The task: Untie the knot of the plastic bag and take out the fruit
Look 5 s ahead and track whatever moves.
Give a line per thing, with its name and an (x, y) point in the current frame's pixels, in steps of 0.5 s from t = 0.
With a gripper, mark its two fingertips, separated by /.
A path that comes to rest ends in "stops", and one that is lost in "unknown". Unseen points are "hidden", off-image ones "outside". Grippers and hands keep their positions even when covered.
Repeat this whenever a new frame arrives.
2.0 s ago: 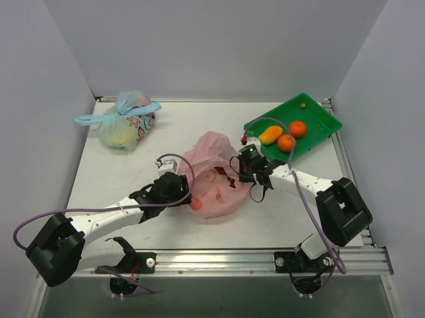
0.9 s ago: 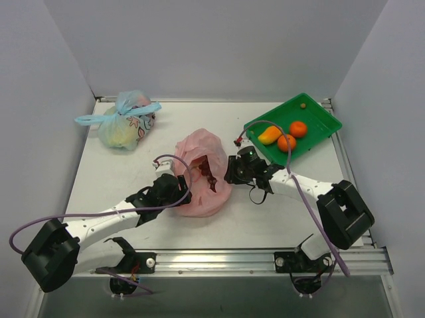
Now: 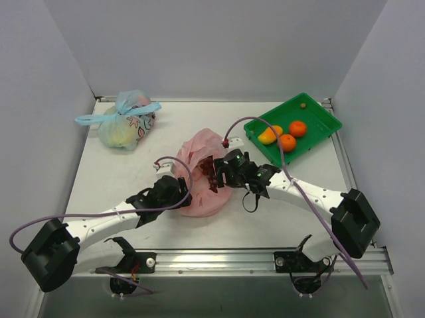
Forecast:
bunch of dark red grapes: (210, 174) (210, 176) (210, 172) (208, 171) (201, 175) (200, 185) (205, 184) (204, 168) (245, 134) (301, 118) (309, 126)
robot's left gripper: (177, 199)/(191, 197) (178, 198)/(192, 196) (178, 200)/(191, 198) (178, 202)/(191, 200) (179, 202)/(187, 201) (177, 200)/(184, 199) (177, 200)/(183, 199) (176, 199)/(183, 198) (174, 200)/(181, 198) (175, 200)/(182, 199) (171, 200)/(186, 198)
robot's right gripper: (218, 179)/(235, 174) (200, 176)/(212, 168) (205, 171)/(219, 163) (201, 170)/(214, 163) (203, 176)/(205, 174) (202, 180)/(204, 179) (200, 181)/(202, 180) (206, 163)/(208, 161) (255, 121)/(257, 121) (309, 103)/(311, 105) (308, 98)/(323, 108)

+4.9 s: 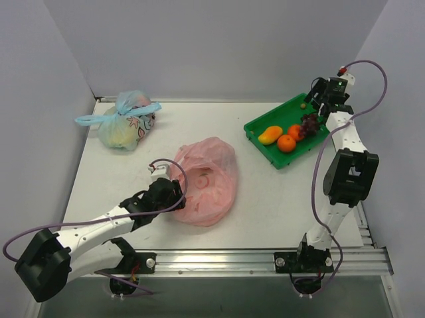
pink plastic bag: (205, 182) (205, 182) (204, 182) (203, 182) (198, 176) (188, 170) (182, 178) (184, 181) (186, 182) (184, 180) (183, 180)
dark round plum: hidden hidden hidden hidden hidden (191, 179) (184, 195) hidden hidden (189, 193) (189, 192)
robot's left gripper: (172, 200)/(185, 198) (167, 185)/(188, 184) (171, 141)/(193, 146) (189, 142)/(208, 149) (193, 145)/(193, 145) (188, 148)/(188, 148) (177, 146)/(177, 146) (174, 147)/(174, 147) (164, 148)/(180, 146) (141, 155)/(162, 151) (156, 207)/(173, 202)
robot's right gripper: (309, 98)/(323, 107) (265, 113)/(287, 118) (216, 173)/(236, 163) (223, 183)/(243, 175) (222, 179)/(241, 173) (215, 184)/(232, 176) (187, 187)/(201, 177) (195, 212)/(196, 211) (206, 218)/(209, 215) (199, 208)/(210, 195) (190, 204)/(201, 194)

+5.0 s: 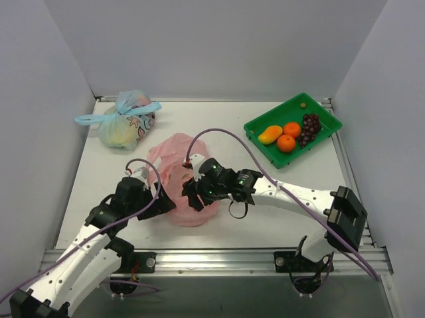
pink peach: hidden (184, 204) (186, 199) (185, 198) (186, 199) (187, 199) (196, 187) (236, 143) (282, 114) (286, 110) (296, 111)
robot's left gripper: (158, 211)/(175, 205) (175, 224)/(179, 223) (180, 217)/(182, 216) (180, 216)/(181, 215) (180, 216)/(181, 215) (179, 216)/(181, 215) (179, 215)/(181, 215) (177, 214)/(179, 213) stops
robot's right gripper: (190, 205)/(200, 195) (206, 214)/(209, 212) (192, 200)/(203, 192) (178, 198)/(195, 190) (174, 202)/(190, 195) (176, 204)/(192, 197) (181, 194)/(194, 187) (236, 136)/(252, 138) (278, 107)/(293, 113) (277, 104)/(297, 113) (240, 125)/(261, 124)

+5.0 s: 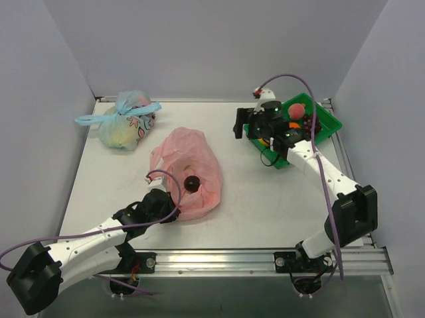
pink plastic bag: (185, 174) (185, 175) (185, 175) (185, 176) (186, 177) (187, 176) (189, 177) (197, 181) (211, 189) (214, 191) (214, 191)
dark round plum: (192, 184) (192, 184) (193, 182) (200, 171) (206, 160) (251, 126) (281, 114) (278, 121) stops
robot's left gripper: (178, 212)/(180, 211) (177, 212)/(179, 212) (177, 213)/(179, 213) (177, 214)/(179, 213) (177, 214)/(179, 214) (177, 214)/(179, 214) (179, 215)/(181, 215) (185, 211)/(187, 211) (192, 219)/(198, 219) (169, 208)/(187, 209) (123, 182)/(147, 179)
robot's right gripper: (235, 129)/(256, 127) (187, 184)/(201, 169) (182, 189)/(194, 175) (185, 191)/(194, 181) (189, 178)/(199, 166) (255, 123)/(270, 121) (278, 107)/(293, 112) (278, 113)/(300, 121) (282, 139)/(307, 145) (301, 169)/(328, 174) (310, 185)/(340, 188)

